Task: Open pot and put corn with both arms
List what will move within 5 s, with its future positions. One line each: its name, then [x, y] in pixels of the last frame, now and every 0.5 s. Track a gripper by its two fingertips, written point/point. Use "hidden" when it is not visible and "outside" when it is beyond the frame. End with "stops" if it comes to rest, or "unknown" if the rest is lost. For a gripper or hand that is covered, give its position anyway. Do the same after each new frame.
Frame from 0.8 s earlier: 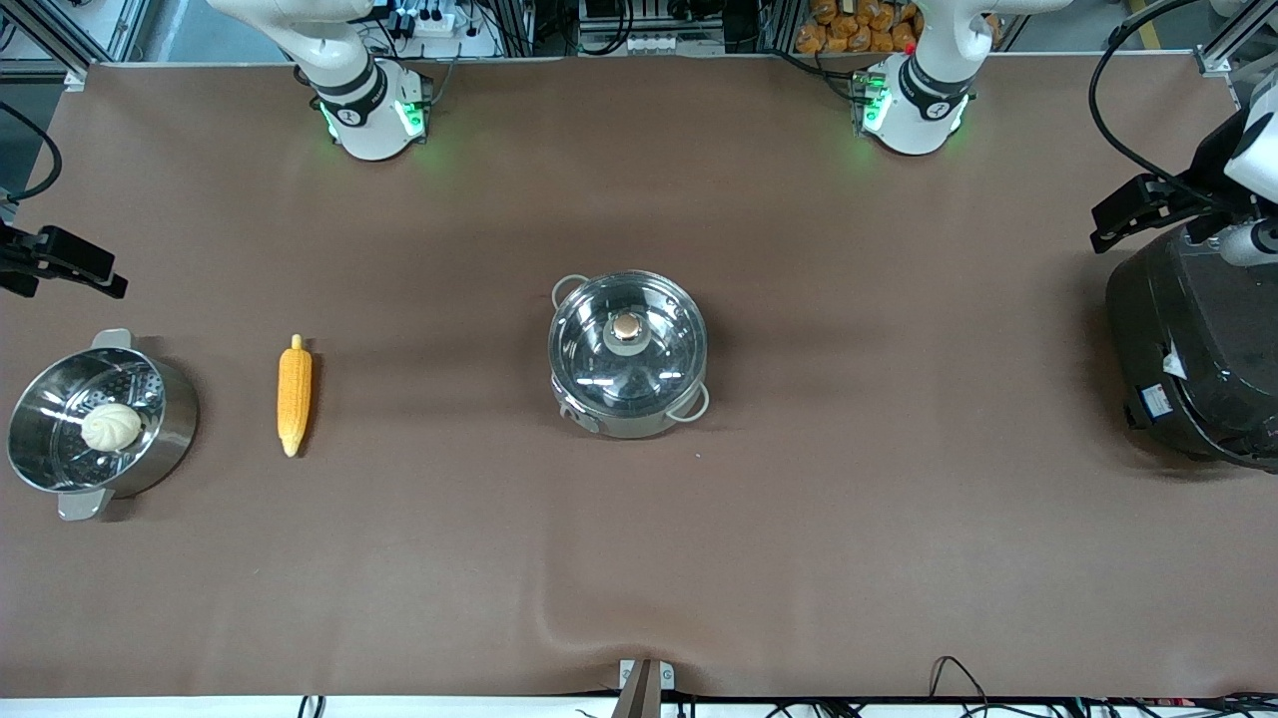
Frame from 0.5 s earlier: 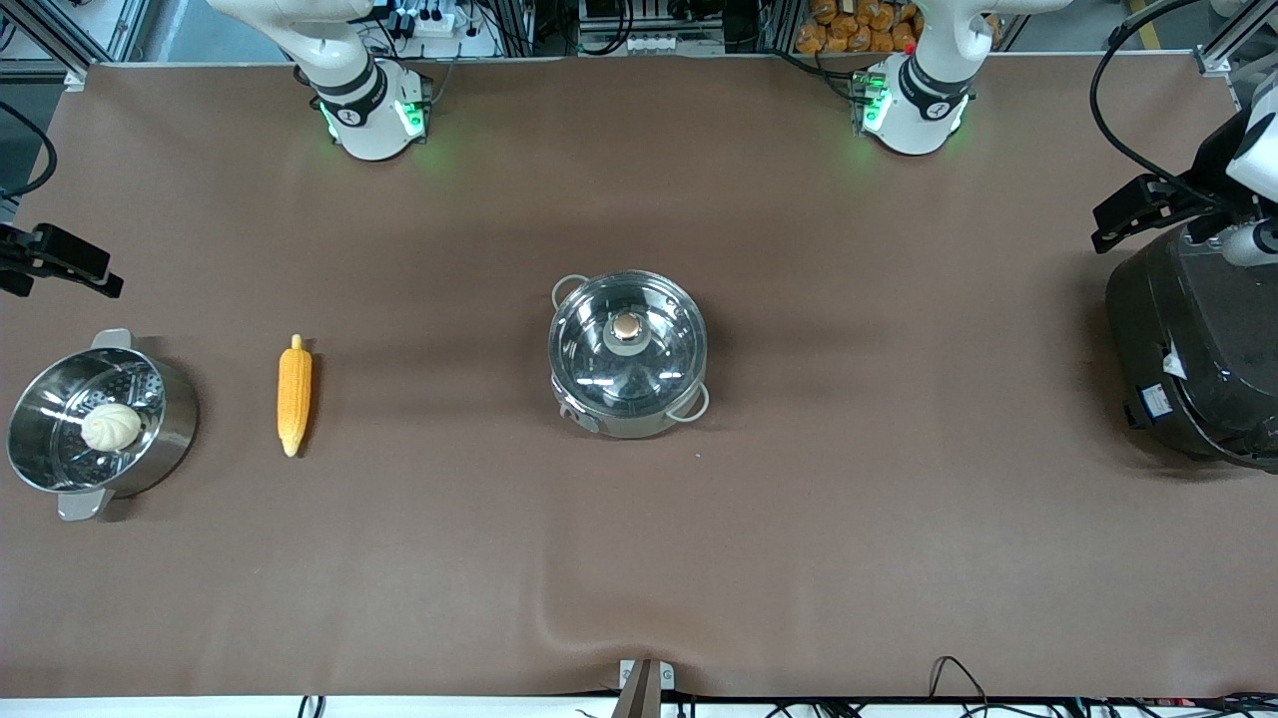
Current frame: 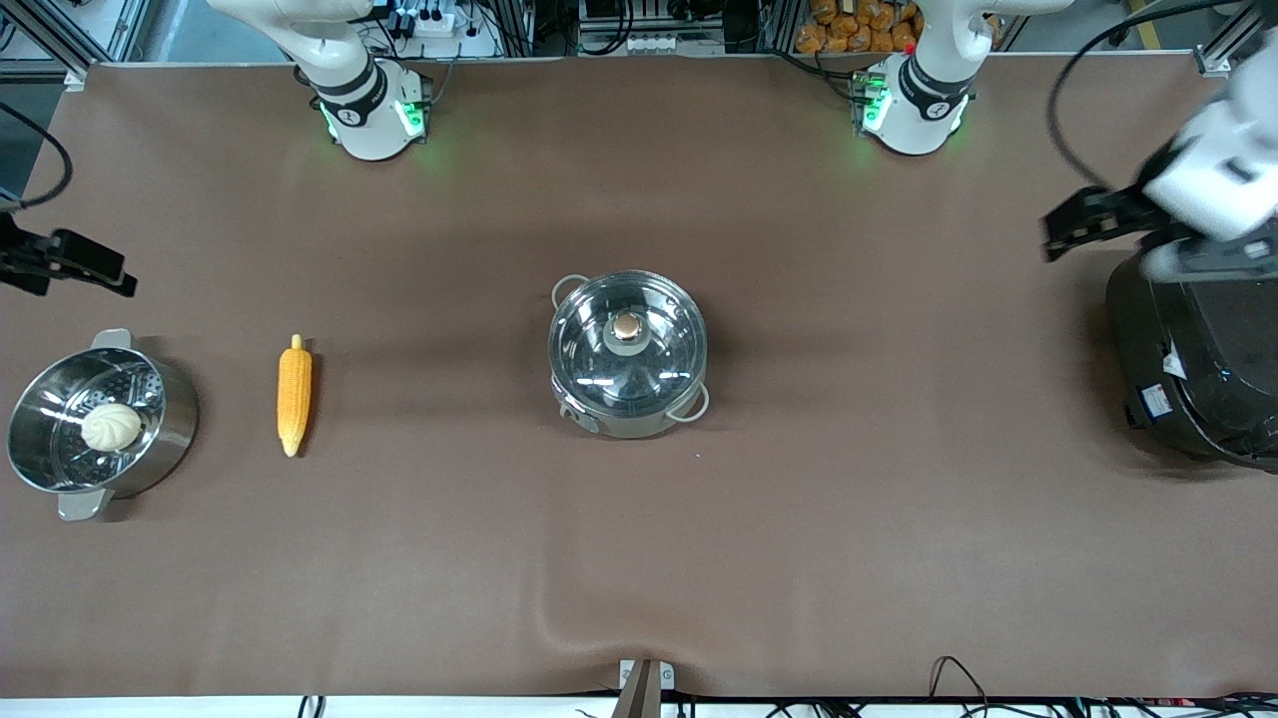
yellow corn cob: [294, 397] [294, 397] [294, 397] [294, 397] [294, 397] [293, 397] [292, 397] [296, 389] [299, 380] [299, 372] [318, 369]
glass pot lid with knob: [627, 341] [627, 341] [627, 341] [627, 341] [627, 341] [627, 341] [627, 341] [627, 341] [627, 341] [631, 340] [662, 337]
robot's left gripper: [1054, 255]/[1141, 251] [856, 306]/[935, 307] [676, 326]/[744, 317] [616, 335]/[678, 323] [594, 332]/[653, 321] [599, 334]/[650, 324] [602, 335]/[647, 325] [606, 328]/[640, 321] [608, 327]/[639, 321] [609, 327]/[639, 320] [636, 313]/[670, 306]
robot's right gripper: [51, 288]/[130, 289] [112, 328]/[183, 328] [198, 375]/[260, 367] [238, 400]/[293, 388] [258, 394]/[307, 381] [277, 389]/[310, 380] [285, 386]/[302, 381] [276, 374]/[295, 368] [291, 364]/[311, 360] stops

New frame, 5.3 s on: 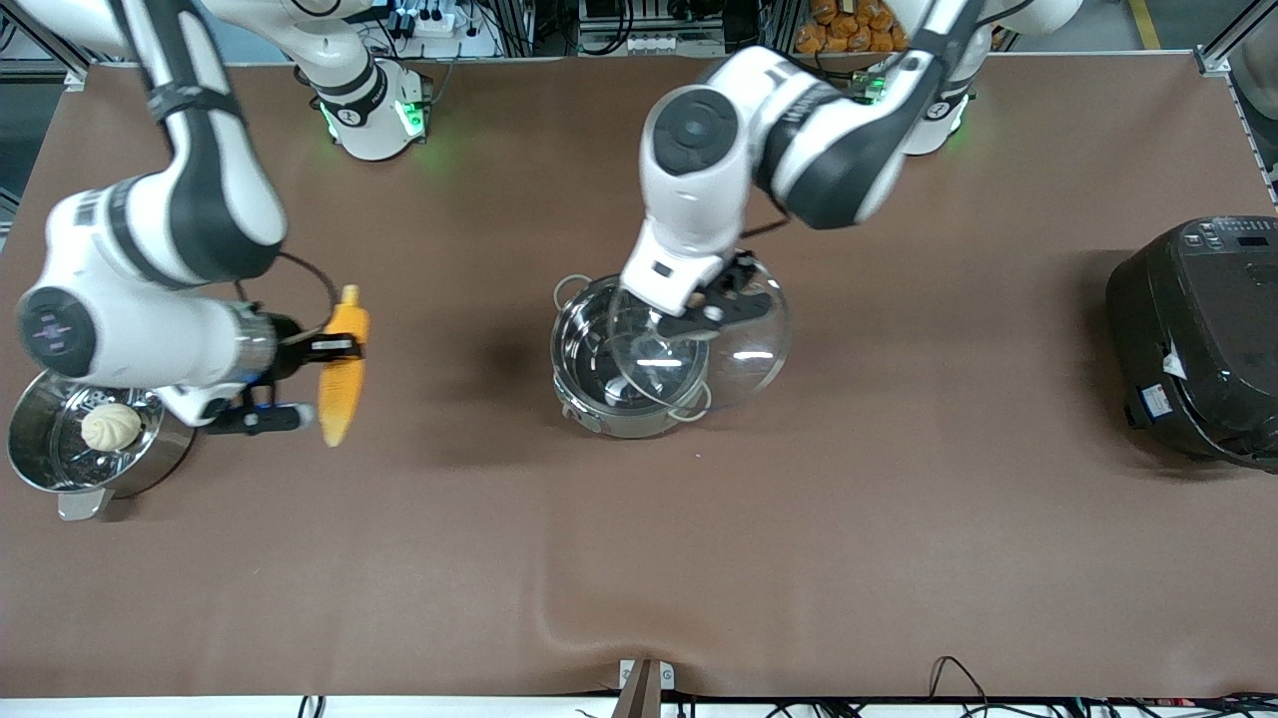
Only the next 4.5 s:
yellow corn cob: [343, 367] [523, 325] [576, 339] [623, 355] stops
glass pot lid with knob: [699, 335] [853, 381] [914, 394] [970, 405] [942, 388] [923, 387] stops
robot's left gripper: [676, 309]/[711, 301] [841, 368]/[878, 359] [981, 395]/[1018, 387] [966, 392]/[997, 386] [935, 376]/[962, 371] [910, 378]/[945, 372] [971, 403]/[1034, 393] [1063, 309]/[1144, 296] [1108, 269]/[1189, 252] [1108, 263]/[1190, 245]
robot's right gripper: [337, 352]/[358, 350] [518, 306]/[541, 304] [617, 315]/[638, 314] [601, 330]/[647, 329] [535, 340]/[596, 345] [361, 355]/[424, 372] [183, 321]/[254, 331] [78, 266]/[155, 275] [68, 278]/[145, 286] [58, 280]/[135, 288]

